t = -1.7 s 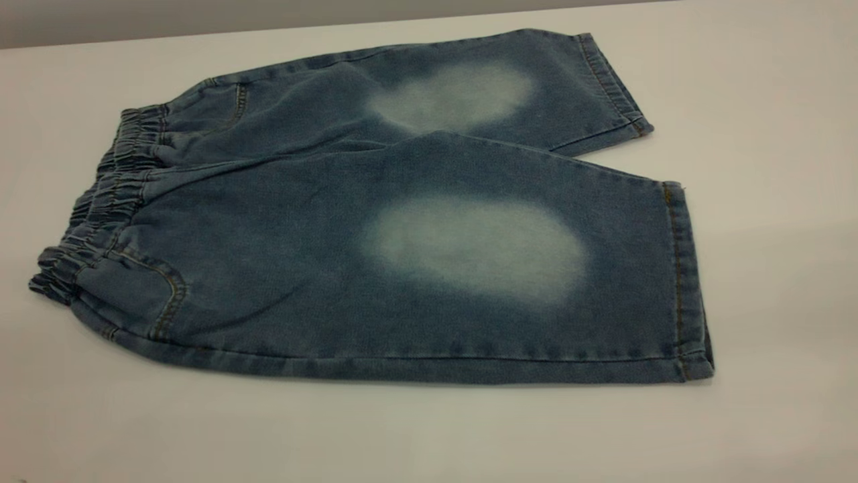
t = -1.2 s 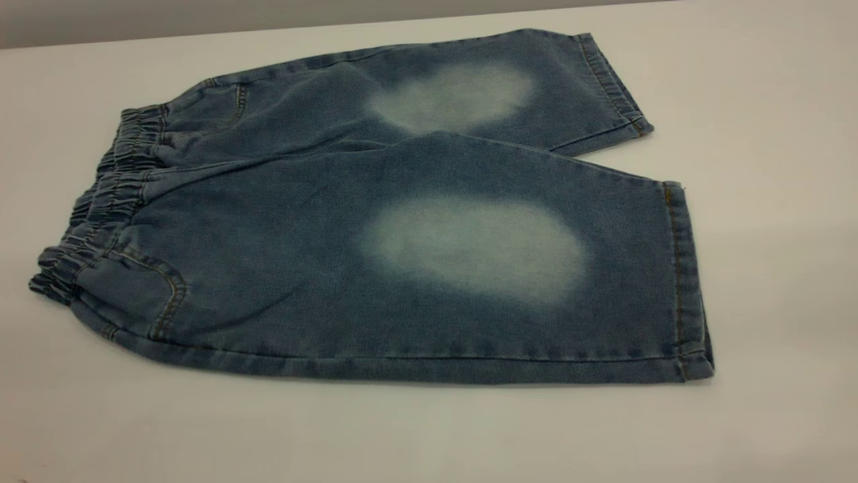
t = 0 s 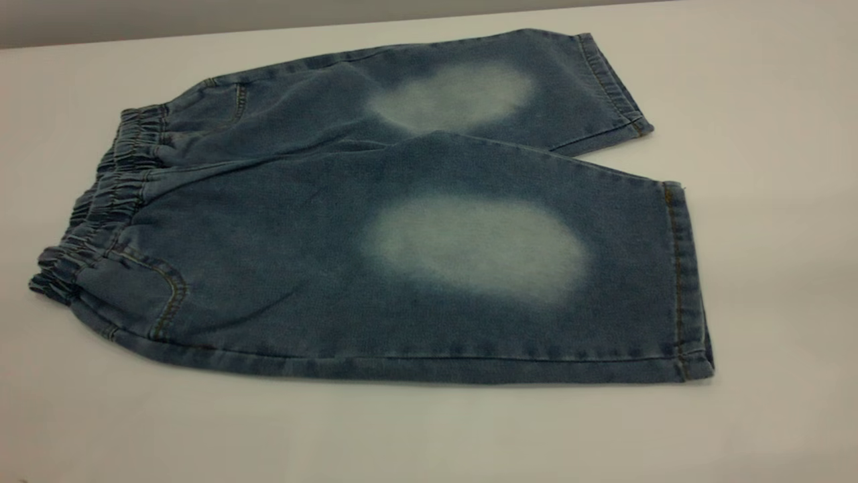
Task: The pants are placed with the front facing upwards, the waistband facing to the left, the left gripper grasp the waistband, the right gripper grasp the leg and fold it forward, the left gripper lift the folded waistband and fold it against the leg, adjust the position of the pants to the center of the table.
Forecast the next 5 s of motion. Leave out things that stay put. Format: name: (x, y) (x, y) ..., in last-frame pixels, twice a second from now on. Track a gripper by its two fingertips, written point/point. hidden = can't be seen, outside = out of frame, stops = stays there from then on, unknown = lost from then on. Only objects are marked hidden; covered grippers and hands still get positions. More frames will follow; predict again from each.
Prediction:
robot's left gripper: outside outside outside outside outside/(12, 203) (22, 280)/(47, 232) (69, 287)/(95, 242) (85, 312)/(107, 271) (57, 291)/(78, 247) (25, 311)/(52, 265) (28, 321)/(57, 277)
robot's right gripper: outside outside outside (834, 36)/outside (821, 4)/outside (800, 49)/(852, 69) (794, 55)/(845, 75) (793, 57)/(844, 76) (794, 55)/(845, 74) (797, 51)/(848, 69) (799, 46)/(851, 63)

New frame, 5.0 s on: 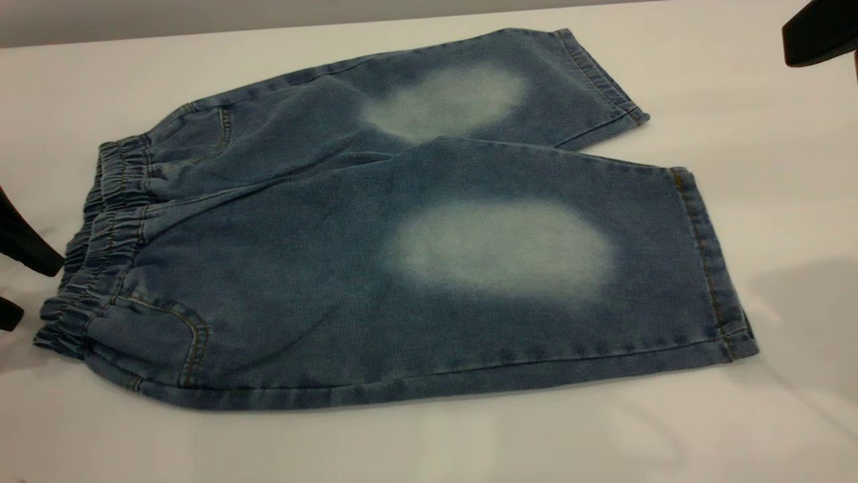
blue denim pants: (401, 225) (401, 225) (401, 225) (398, 222) (387, 219) (392, 219) (397, 219) (401, 219) (399, 218) (399, 209) (399, 193)
robot's left gripper: (28, 321)/(57, 277) (44, 351)/(74, 308) (54, 363)/(84, 322) (77, 330)/(83, 320) (55, 245)/(61, 235) (98, 212)/(105, 203) (108, 211)/(114, 202) (108, 211)/(114, 201) (108, 210)/(114, 201) (104, 219)/(110, 210) (65, 208)/(73, 198)
robot's right gripper: (799, 46)/(851, 63) (799, 48)/(850, 64) (798, 50)/(849, 66) (798, 50)/(849, 67) (770, 146)/(822, 170) (720, 325)/(770, 350) (711, 362)/(759, 383) (695, 373)/(741, 396) (663, 336)/(702, 358) (677, 350)/(679, 351) (739, 251)/(742, 252)

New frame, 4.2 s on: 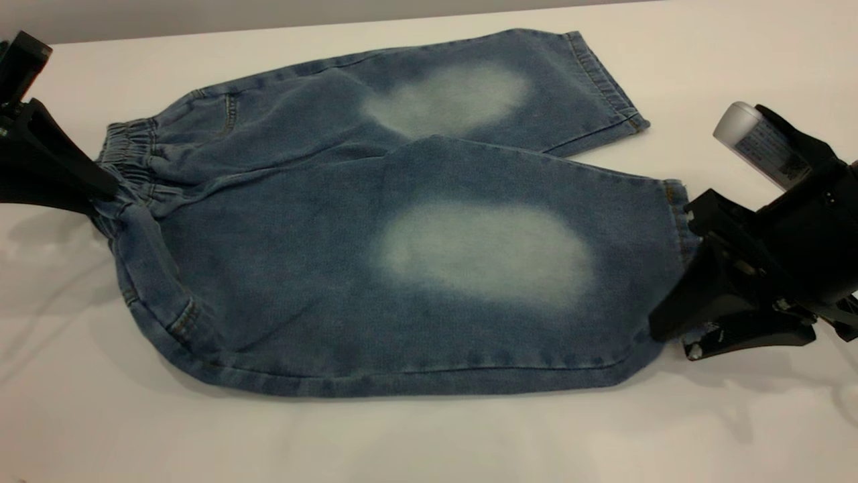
blue denim pants: (398, 217) (399, 201) (399, 185) (399, 231) (390, 174) (350, 138) (324, 124) (308, 122) (318, 136) (330, 149) (322, 156)
robot's left gripper: (108, 210)/(114, 201) (86, 233)/(93, 224) (37, 180)/(45, 170) outside/(5, 227) outside/(4, 143) (0, 57)/(4, 42) (12, 89)/(15, 75) outside outside outside/(2, 47) outside
robot's right gripper: (665, 338)/(687, 351) (698, 316)/(701, 318) (793, 207)/(796, 208) outside outside outside outside outside (556, 1)/(558, 3) outside/(559, 3) outside

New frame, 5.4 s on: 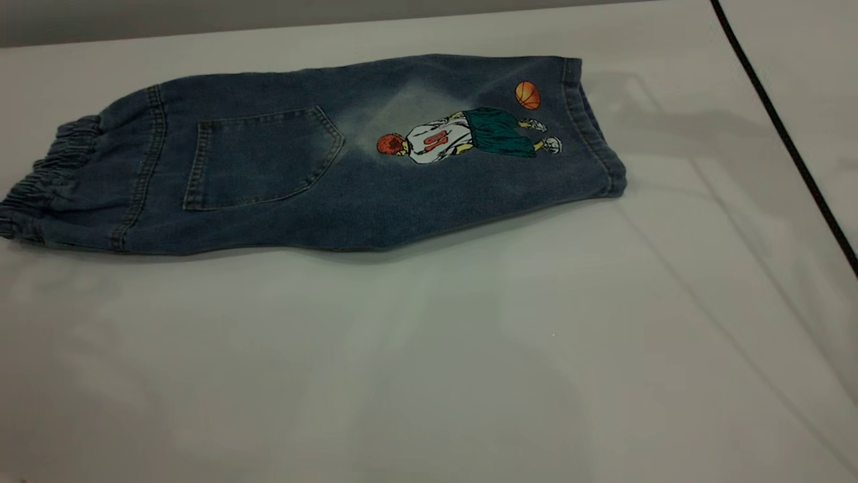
blue denim pants: (322, 156) (322, 156) (322, 156) (322, 156) (321, 156) (319, 156) (313, 159) (294, 167) (279, 171) (281, 165) (285, 165)
robot's left gripper: outside outside outside (13, 246)/(29, 200) (40, 244)/(55, 200) (56, 228)/(63, 208) (52, 210)/(57, 197) outside outside (66, 34)/(75, 21) (52, 24)/(61, 12)
robot's right gripper: outside outside outside outside outside outside (354, 92)/(398, 113) (282, 122)/(330, 137) (205, 201)/(258, 211) (186, 216)/(240, 225) (259, 151)/(308, 155)

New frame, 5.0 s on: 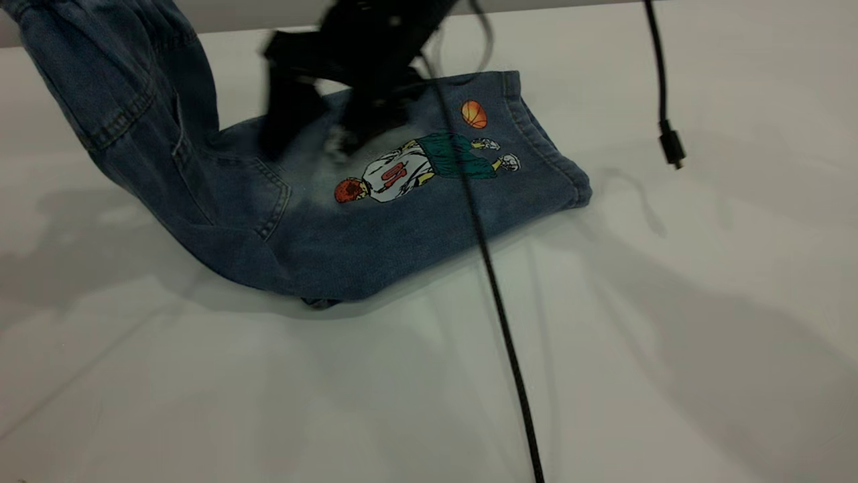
blue denim pants: (286, 165) (297, 166) (314, 172) (345, 171) (364, 176) (374, 180) (383, 182) (389, 184) stops
robot's left gripper: (52, 24)/(61, 12) (64, 0)/outside outside outside outside (358, 34)/(368, 25) (420, 49)/(432, 39) (364, 11)/outside outside outside outside
robot's right gripper: (276, 152)/(323, 155) (362, 206)/(402, 197) (339, 208)/(381, 202) outside outside outside outside outside outside (379, 22)/(423, 11) (406, 116)/(445, 101)

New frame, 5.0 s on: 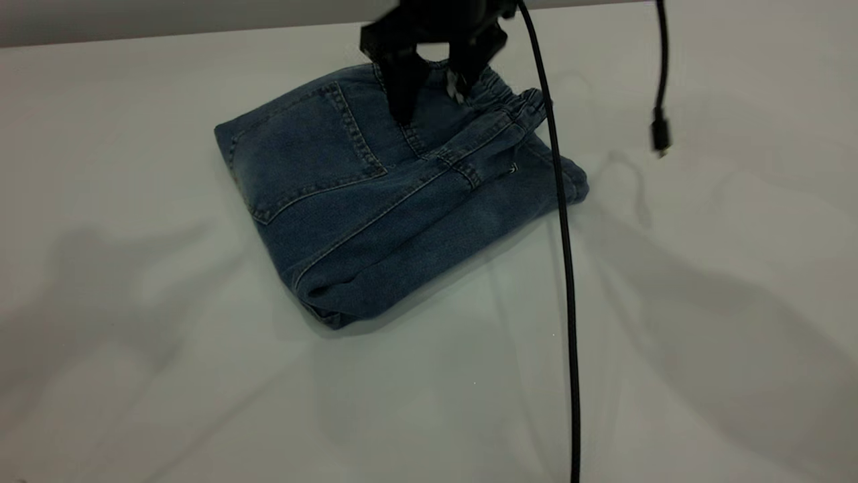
blue denim pants: (389, 184) (411, 176) (428, 170) (435, 167) (442, 164) (442, 164) (442, 164) (459, 161) (488, 154) (470, 171) (469, 172)
robot's right gripper: (405, 112)/(444, 97) (406, 160)/(445, 145) (440, 154)/(479, 143) (446, 145)/(486, 137) (435, 24)/(479, 13) (394, 81)/(428, 67) (448, 190)/(479, 173) (460, 183)/(501, 173) (503, 182)/(547, 176) (469, 195)/(514, 193) (460, 33)/(510, 29)

